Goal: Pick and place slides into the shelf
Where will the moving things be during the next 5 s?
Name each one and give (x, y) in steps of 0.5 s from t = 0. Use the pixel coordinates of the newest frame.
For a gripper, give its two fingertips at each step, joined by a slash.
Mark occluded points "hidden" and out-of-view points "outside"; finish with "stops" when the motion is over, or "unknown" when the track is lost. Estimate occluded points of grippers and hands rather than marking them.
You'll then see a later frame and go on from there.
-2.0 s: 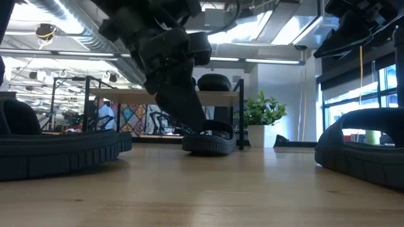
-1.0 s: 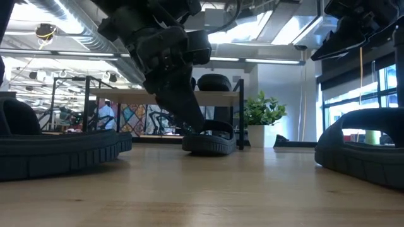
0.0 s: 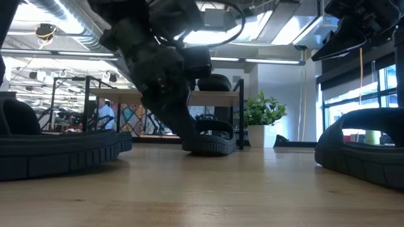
black slide sandal: (210, 138) (212, 138) (215, 138) (217, 137) stops
robot's left gripper: (195, 146)/(195, 146) (200, 144)/(200, 144) (201, 145)/(201, 145) (213, 150)/(213, 150) (215, 143)/(215, 143) (217, 136)/(217, 136) (221, 137)/(221, 137) (236, 63)/(236, 63) outside outside outside
robot's right gripper: (315, 56)/(312, 59) (315, 56)/(312, 59) (316, 59)/(313, 61) (316, 60)/(313, 63) (316, 60)/(313, 63) (316, 60)/(313, 63) (316, 60)/(313, 63) (314, 59)/(311, 61) (307, 49)/(303, 54) (296, 13)/(291, 21) outside/(268, 5)

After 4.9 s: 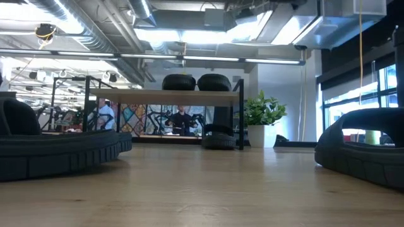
black slide sandal: (367, 149) (367, 149) (367, 149) (367, 149) (367, 149) (367, 149) (367, 150) (365, 151) (359, 148) (350, 127) (316, 58)
robot's left gripper: outside (122, 3)/outside (112, 34)/(105, 23) (111, 38)/(104, 28) (111, 38)/(103, 28) (111, 38)/(103, 28) (110, 38)/(103, 28) (110, 38)/(103, 28) (109, 41)/(102, 31) (110, 41)/(102, 31) (117, 18)/(109, 5)
robot's right gripper: outside outside/(282, 5) (375, 37)/(359, 42) (401, 94)/(382, 89) (401, 96)/(382, 91) (401, 105)/(382, 99) (390, 129)/(375, 120) (395, 132)/(376, 122) (354, 123)/(344, 114) (342, 127)/(341, 127) (294, 72)/(294, 72)

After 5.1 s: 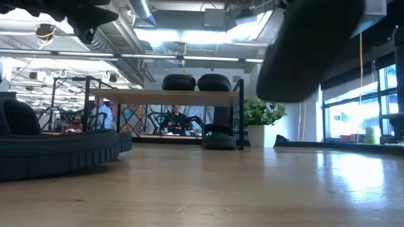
black slide sandal: (309, 44) (275, 46) (240, 48) (222, 81) (205, 114) (195, 125) (194, 125) (194, 124) (195, 123) (196, 125) (195, 126)
robot's left gripper: (117, 15)/(110, 1) outside (143, 12)/outside (170, 21)/(171, 8) (184, 21)/(187, 8) (184, 26)/(186, 13) (183, 27)/(186, 15) (183, 27)/(186, 14) (184, 25)/(185, 11) (171, 52)/(173, 38) (174, 62)/(177, 49)
robot's right gripper: (286, 60)/(286, 60) (259, 16)/(259, 16) (221, 58)/(221, 58) (199, 94)/(199, 94) (191, 113)/(191, 113) (189, 117)/(189, 116) (188, 117)/(189, 116) (187, 119)/(190, 114) (180, 111)/(184, 106) (182, 115)/(186, 110) (182, 115)/(186, 110)

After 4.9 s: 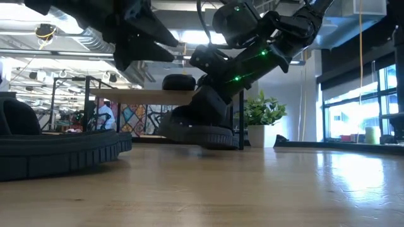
black slide sandal: (195, 127) (195, 125) (194, 132) (195, 136) (194, 137) (193, 137) (193, 137) (190, 137) (184, 137) (180, 136) (179, 136)
robot's left gripper: (173, 59)/(177, 46) (175, 68)/(179, 57) (175, 68)/(179, 56) (175, 68)/(178, 56) (173, 65)/(175, 52) (170, 63)/(172, 50) (158, 53)/(156, 35) (151, 48)/(147, 26) stops
robot's right gripper: (182, 115)/(186, 110) (183, 115)/(186, 110) (184, 118)/(188, 113) (189, 125)/(192, 121) (187, 123)/(190, 119) (199, 89)/(197, 91) (244, 114)/(231, 122) (219, 149)/(213, 149) (188, 135)/(188, 135) (184, 130)/(186, 130) (184, 126)/(186, 127)

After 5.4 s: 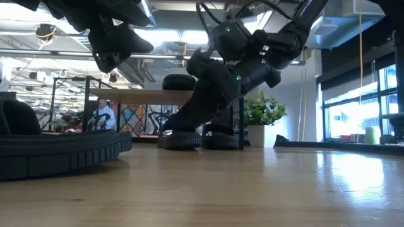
robot's left gripper: (150, 49)/(147, 27) (150, 49)/(146, 27) (148, 53)/(144, 32) (147, 54)/(145, 32) (135, 98)/(141, 88) (136, 113)/(145, 110) (143, 111)/(148, 111) (147, 110)/(147, 110) (155, 110)/(155, 110) (152, 113)/(152, 113) (149, 125)/(149, 125)
robot's right gripper: (169, 122)/(169, 124) (158, 138)/(160, 140) (162, 140)/(165, 140) (161, 133)/(164, 134) (186, 99)/(185, 101) (231, 65)/(229, 67) (245, 62)/(243, 64) (266, 62)/(263, 64) (293, 45)/(291, 49) (296, 52)/(294, 55) (297, 53)/(295, 56)

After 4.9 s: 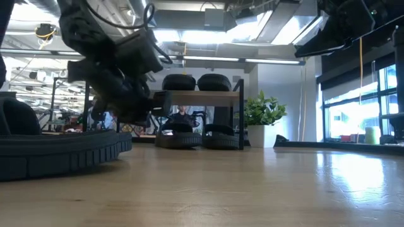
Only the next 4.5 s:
black slide sandal: (178, 136) (178, 136) (178, 136) (178, 136) (178, 136) (178, 136) (178, 136) (184, 136) (190, 136) (192, 136)
robot's left gripper: (150, 124)/(150, 124) (163, 128)/(163, 128) (172, 135)/(172, 135) (176, 133)/(176, 133) (186, 132)/(186, 132) (184, 126)/(184, 126) (165, 131)/(165, 131) (164, 147)/(164, 147) (174, 145)/(174, 145) (175, 138)/(175, 138)
robot's right gripper: (296, 53)/(294, 55) (297, 55)/(295, 57) (299, 59)/(297, 60) (299, 60)/(298, 62) (300, 60)/(298, 62) (300, 60)/(298, 62) (300, 60)/(298, 62) (300, 60)/(298, 62) (303, 65)/(300, 66) (300, 61)/(298, 63)

